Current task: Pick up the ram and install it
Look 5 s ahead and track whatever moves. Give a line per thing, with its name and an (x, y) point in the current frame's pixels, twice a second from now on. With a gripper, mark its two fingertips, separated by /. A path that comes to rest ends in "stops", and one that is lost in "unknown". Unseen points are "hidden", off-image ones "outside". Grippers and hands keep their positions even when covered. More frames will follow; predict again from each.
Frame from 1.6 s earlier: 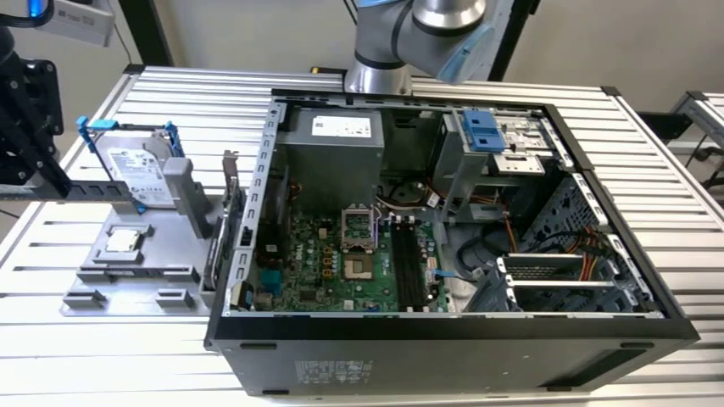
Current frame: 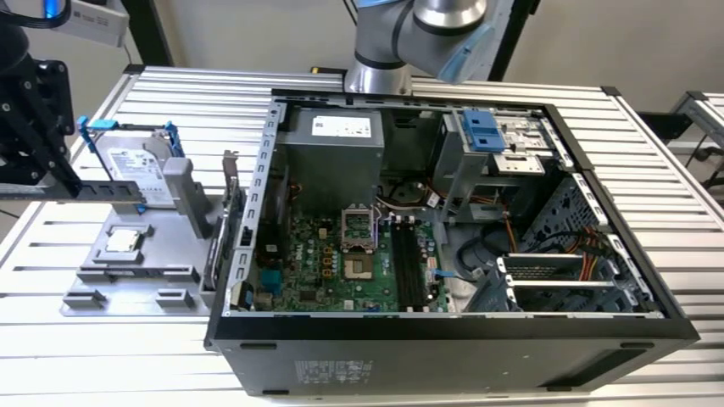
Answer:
RAM stick: (66, 192) (69, 192) (73, 191) (77, 191) (83, 191) (89, 191) (96, 191) (101, 191) (106, 191) (115, 191) (122, 192)
gripper: (70, 190)/(70, 190) (75, 190)/(75, 190) (78, 190)/(78, 190) (84, 190)/(84, 190) (90, 190)/(90, 190) (97, 190)/(97, 190) (103, 191)/(103, 191) (109, 191)/(109, 191) (114, 191)/(114, 191) (124, 191)/(124, 191) (129, 191)/(129, 191)

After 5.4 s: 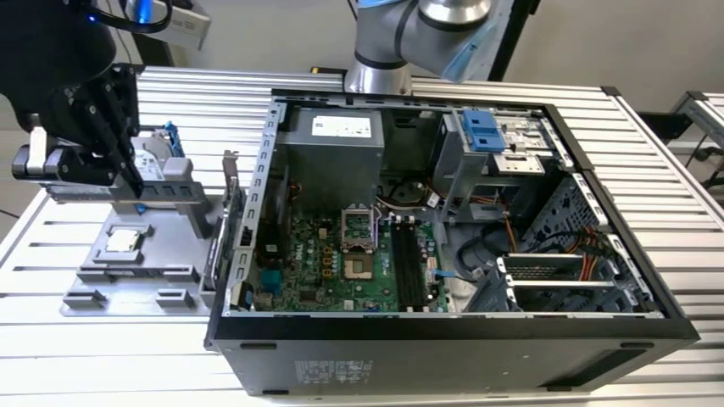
RAM stick: (126, 192) (130, 192) (136, 192) (142, 192) (144, 191) (146, 191) (149, 190) (153, 190) (157, 190) (162, 190) (167, 190)
gripper: (133, 191)/(133, 191) (139, 191)/(139, 191) (145, 191)/(145, 191) (151, 191)/(151, 191) (153, 191)/(153, 191) (154, 190)/(154, 190) (158, 190)/(158, 190) (162, 190)/(162, 190) (166, 190)/(166, 190) (171, 190)/(171, 190) (176, 190)/(176, 190)

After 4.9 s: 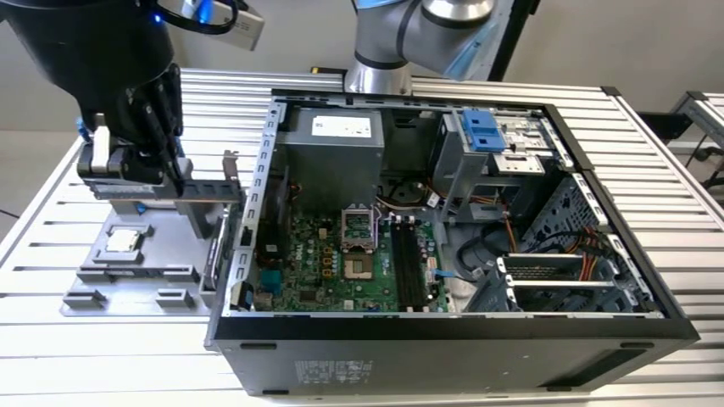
RAM stick: (166, 190) (170, 190) (174, 190) (176, 189) (179, 189) (180, 189) (181, 189) (183, 189) (185, 189) stops
gripper: (175, 190)/(175, 190) (179, 190)/(179, 190) (183, 189)/(183, 189) (185, 189)/(185, 189) (188, 189)/(188, 189) (189, 189)/(189, 189) (190, 189)/(190, 189) (192, 188)/(192, 188) (195, 188)/(195, 188) stops

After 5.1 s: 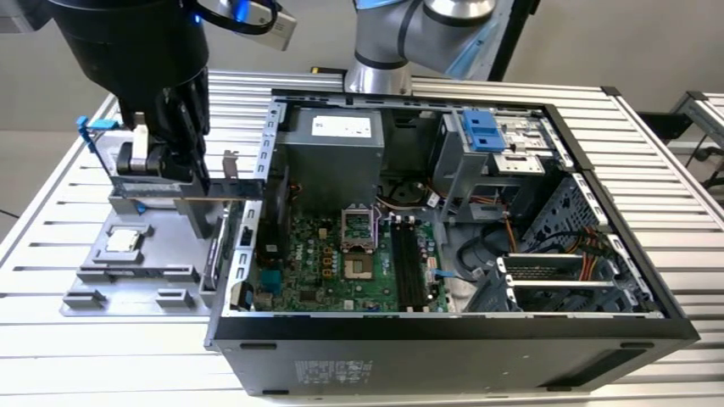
RAM stick: (190, 189) (192, 188) (194, 187) (194, 186) (195, 185) (196, 185) (199, 184) (201, 183) (205, 183) stops
gripper: (201, 188)/(201, 188) (203, 188)/(203, 188) (205, 187)/(205, 187) (205, 185)/(205, 185) (206, 185)/(206, 185) (208, 184)/(208, 184) (209, 184)/(209, 184) (212, 183)/(212, 183) (216, 183)/(216, 183) (219, 182)/(219, 182) (222, 182)/(222, 182)

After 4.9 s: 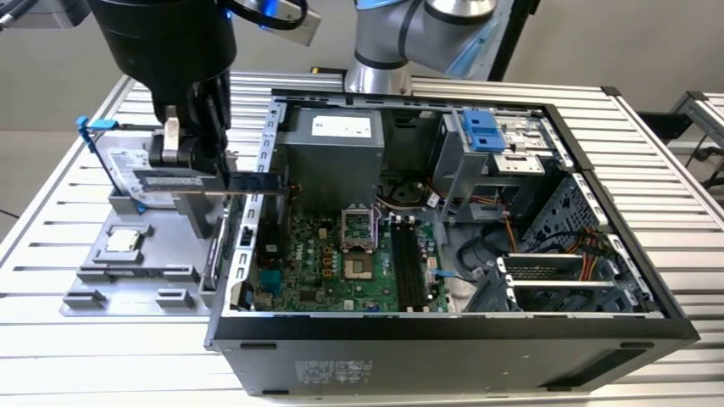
RAM stick: (209, 182) (212, 181) (215, 181) (218, 180) (220, 180) (223, 180) (224, 178) (227, 177) (232, 177) (236, 177) (240, 177)
gripper: (221, 182)/(221, 182) (224, 182)/(224, 182) (226, 181)/(226, 181) (228, 181)/(228, 181) (231, 181)/(231, 181) (235, 180)/(235, 180) (235, 179)/(235, 179) (238, 178)/(238, 178) (243, 177)/(243, 177) (247, 177)/(247, 177) (250, 177)/(250, 177)

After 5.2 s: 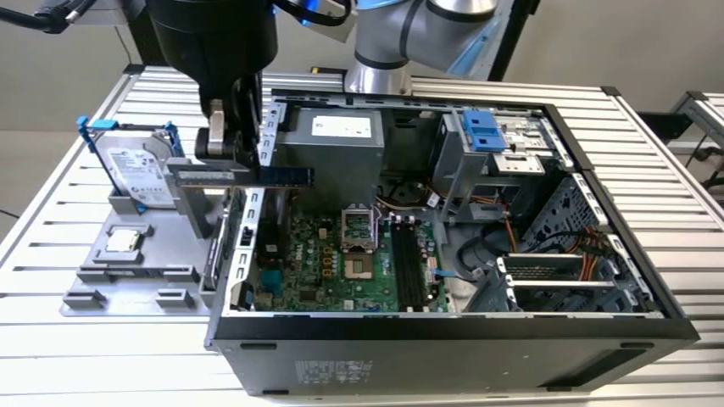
RAM stick: (242, 176) (246, 176) (251, 175) (255, 175) (259, 175) (262, 174) (265, 173) (267, 173) (269, 172) stops
gripper: (251, 176)/(251, 176) (256, 176)/(256, 176) (260, 176)/(260, 176) (264, 175)/(264, 175) (268, 175)/(268, 175) (271, 174)/(271, 174) (274, 174)/(274, 174) (276, 173)/(276, 173) stops

